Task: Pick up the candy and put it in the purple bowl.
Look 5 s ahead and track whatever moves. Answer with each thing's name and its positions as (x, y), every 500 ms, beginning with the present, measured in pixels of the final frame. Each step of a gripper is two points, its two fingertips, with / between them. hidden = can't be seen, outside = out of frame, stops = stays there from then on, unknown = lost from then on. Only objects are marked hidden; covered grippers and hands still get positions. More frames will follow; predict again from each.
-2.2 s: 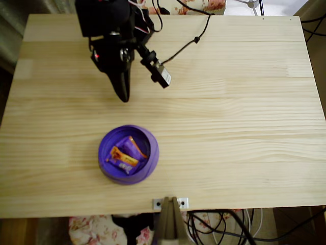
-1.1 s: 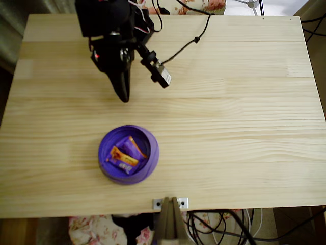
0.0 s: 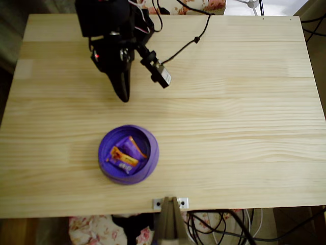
purple and orange wrapped candy: hidden hidden hidden (281, 139) (276, 144) stops
gripper: (127, 102)/(127, 102) (127, 102)/(127, 102) (127, 102)/(127, 102) (127, 102)/(127, 102) (127, 102)/(127, 102) (128, 102)/(128, 102) (167, 86)/(167, 86) (235, 94)/(235, 94) (256, 119)/(256, 119) (260, 130)/(268, 136) (268, 129)/(290, 143)

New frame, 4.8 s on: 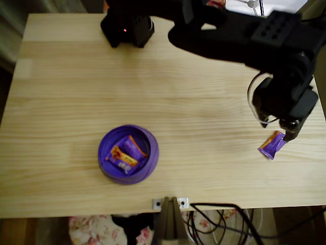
gripper: (267, 129)/(284, 139) (284, 131)/(309, 145) (269, 130)/(294, 145) (265, 134)/(287, 149) (266, 140)/(284, 152) (265, 139)/(278, 148) (259, 136)/(275, 146) (255, 136)/(268, 144) (263, 137)/(283, 148) (266, 135)/(287, 143) (260, 131)/(272, 137)

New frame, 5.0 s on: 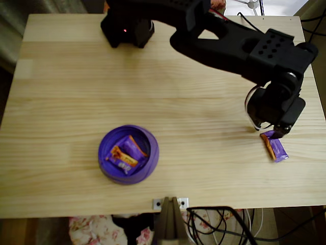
purple and orange wrapped candy: (274, 146) (274, 146) (274, 146) (274, 146) (269, 147) hidden hidden hidden hidden (267, 129) (267, 129)
gripper: (260, 131)/(272, 137) (267, 140)/(267, 140) (319, 150)/(319, 150) (308, 147)/(308, 147) (291, 161)/(291, 161) (258, 152)/(258, 152) (260, 141)/(260, 141) (264, 152)/(264, 152) (251, 144)/(251, 144) (267, 111)/(267, 111) (284, 130)/(284, 130)

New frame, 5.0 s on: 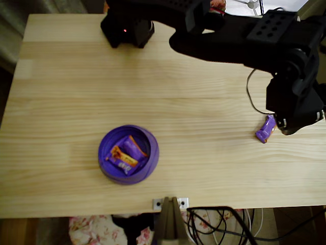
purple and orange wrapped candy: (267, 129) (267, 129) (263, 123) (259, 118) (256, 114) (256, 113) (256, 113) (252, 113) (238, 114) stops
gripper: (284, 130)/(284, 130) (301, 133)/(301, 133) (287, 140)/(287, 140) (272, 135)/(272, 135) (255, 123)/(255, 123) (274, 131)/(274, 131) (288, 113)/(288, 113) (267, 118)/(267, 118) (252, 121)/(252, 121) (274, 149)/(274, 149) (247, 107)/(247, 107)

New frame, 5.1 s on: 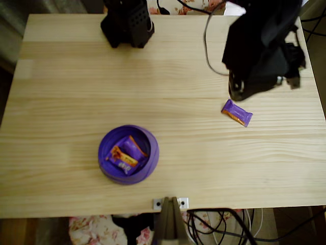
purple and orange wrapped candy: (237, 113) (237, 113) (237, 113) (237, 113) (237, 113) (237, 113) (238, 115) (242, 113) (241, 115) (226, 124) (160, 141)
gripper: (234, 97)/(234, 97) (242, 80)/(242, 80) (244, 90)/(244, 90) (256, 96)/(252, 104) (253, 99)/(247, 113) (237, 110)/(231, 121) (235, 110)/(231, 118) (235, 109)/(235, 110) (233, 112)/(233, 113) (222, 123)/(222, 124) (150, 143)/(149, 144)

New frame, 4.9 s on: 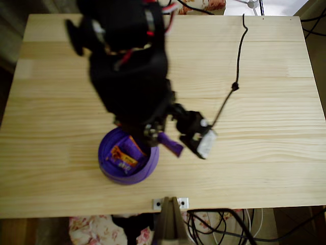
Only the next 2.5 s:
purple and orange wrapped candy: (164, 140) (145, 145) (125, 149) (121, 150) stops
gripper: (162, 142)/(161, 142) (128, 148)/(127, 149) (129, 147)/(118, 163) (140, 143)/(140, 143) (133, 112)/(133, 112) (119, 108)/(119, 108)

